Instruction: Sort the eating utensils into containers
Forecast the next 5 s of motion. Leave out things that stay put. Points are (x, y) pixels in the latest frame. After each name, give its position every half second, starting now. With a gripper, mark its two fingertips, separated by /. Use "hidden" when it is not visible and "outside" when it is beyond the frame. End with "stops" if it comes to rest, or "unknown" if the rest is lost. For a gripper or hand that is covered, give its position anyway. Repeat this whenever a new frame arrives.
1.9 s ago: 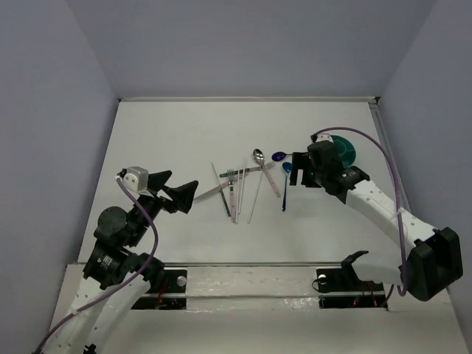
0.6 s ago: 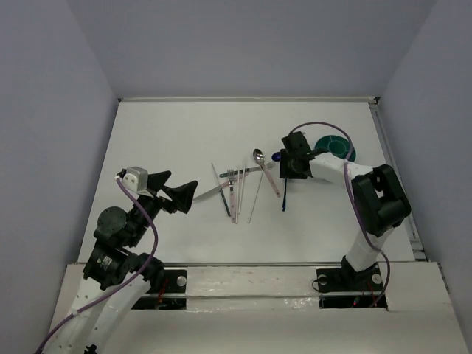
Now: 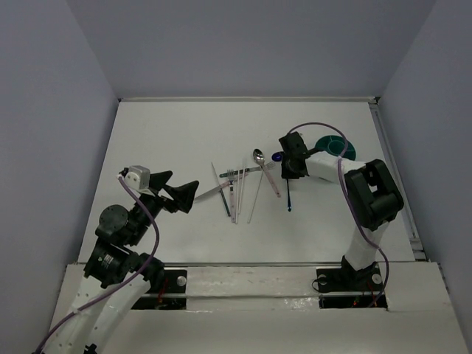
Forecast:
blue spoon: (288, 184) (299, 161) (352, 130) hidden hidden hidden hidden (354, 147) stops
right gripper: (285, 178)/(290, 178) (299, 159)/(302, 160) (347, 131)/(351, 135) (353, 138)/(356, 141) (349, 147)/(353, 149) (343, 150)/(349, 153) (332, 137)/(344, 142) (277, 148)/(284, 152) (278, 150)/(285, 161) (279, 151)/(286, 160) (282, 145)/(288, 153)

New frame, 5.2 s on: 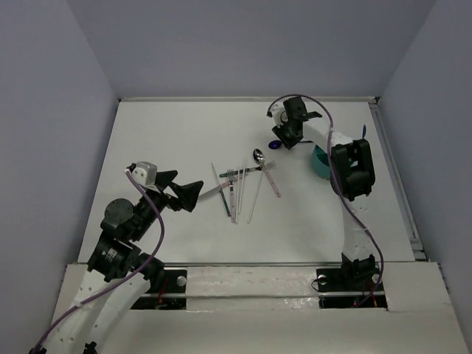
purple spoon: (289, 143) (290, 142) (289, 145) (289, 143) (290, 143) (288, 141) (300, 129) (339, 114) (367, 130) (361, 136) (356, 141)
right gripper: (283, 141)/(288, 149) (281, 128)/(288, 138) (282, 139)/(288, 148) (285, 140)/(287, 145) (284, 137)/(286, 140) (283, 134)/(286, 137) (297, 127)/(300, 130) (336, 122)/(340, 124) (359, 133)/(364, 136) (353, 139)/(358, 142) (349, 144)/(354, 147)

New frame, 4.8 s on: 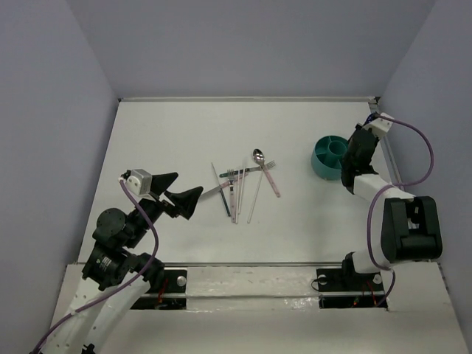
purple spoon: (358, 139) (353, 145) hidden hidden (358, 153) (358, 153) (358, 153) (358, 153) (358, 153) (358, 153) hidden
silver spoon with pink handle: (265, 170) (265, 170) (265, 170) (265, 170) (265, 170) (265, 170) (265, 170) (266, 169) (269, 152) (340, 126) (360, 132)
right gripper: (350, 142)/(355, 145) (346, 148)/(351, 150) (341, 147)/(354, 153) (335, 138)/(348, 144) (278, 167)/(290, 168) (264, 177)/(274, 176) (263, 177)/(273, 175) (265, 176)/(272, 174) (270, 163)/(275, 163) (331, 138)/(334, 141) (346, 143)/(351, 146)

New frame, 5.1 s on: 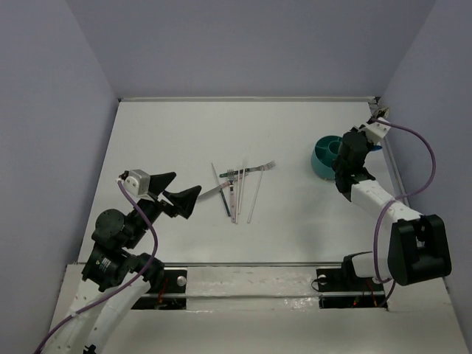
silver spoon with pink handle: (364, 133) (359, 140) (355, 144) hidden (357, 154) stops
knife with green handle: (221, 190) (221, 190) (221, 190) (221, 190) (221, 190) (221, 190) (221, 190) (220, 190) (212, 193) (199, 200) (209, 181)
white chopstick: (237, 195) (237, 195) (237, 195) (237, 195) (237, 195) (237, 195) (237, 195) (237, 195) (238, 195) (242, 196) (247, 199)
white chopstick: (243, 187) (243, 187) (243, 187) (243, 187) (243, 187) (243, 187) (243, 187) (243, 187) (243, 187) (247, 187) (255, 190)
left gripper: (176, 173)/(201, 187) (176, 173)/(201, 187) (176, 173)/(201, 187) (176, 173)/(201, 187) (175, 173)/(200, 185) (171, 171)/(198, 182) (159, 171)/(187, 175) stops
right gripper: (350, 144)/(354, 147) (344, 150)/(349, 153) (341, 153)/(346, 156) (336, 150)/(347, 156) (301, 157)/(313, 162) (260, 181)/(270, 183) (226, 200)/(236, 199) (219, 206)/(227, 204) (213, 203)/(218, 203) (202, 204)/(206, 207) (213, 188)/(217, 192)

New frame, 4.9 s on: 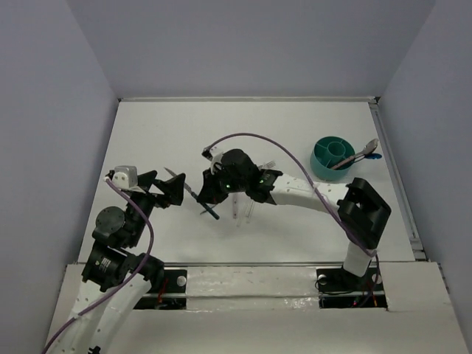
knife with green handle: (192, 193) (255, 148) (311, 119) (328, 123) (324, 130) (324, 136) (319, 139) (315, 140) stops
left gripper: (156, 171)/(185, 174) (161, 170)/(189, 174) (165, 170)/(192, 174) (166, 170)/(192, 175) (166, 170)/(192, 175) (165, 170)/(192, 175) (165, 170)/(192, 175) stops
right gripper: (198, 198)/(202, 202) (255, 159)/(257, 163) (304, 134)/(307, 137) (322, 136)/(327, 137) (320, 143)/(325, 143) (318, 148)/(326, 149) (312, 151)/(323, 153) (287, 165)/(298, 167) (238, 195)/(249, 193) (227, 194)/(238, 196) (221, 191)/(233, 197)

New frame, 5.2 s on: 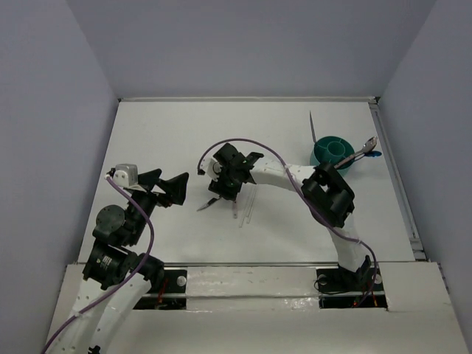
knife with pink handle: (223, 194) (221, 192) (220, 191) (219, 191) (215, 187) (211, 184) (209, 167) (250, 133) (320, 113) (326, 124) (320, 133)
fork with pink handle: (235, 192) (235, 192) (235, 192) (235, 192) (232, 194) (230, 196) (232, 202) (239, 203) stops
right gripper: (221, 194)/(233, 200) (221, 192)/(233, 197) (220, 189)/(232, 194) (219, 186)/(231, 191) (216, 185)/(224, 189) (213, 184)/(217, 187) (210, 168)/(213, 172) (248, 137)/(250, 142) (316, 121)/(319, 124) (322, 133)/(327, 134) (317, 140)/(322, 141)

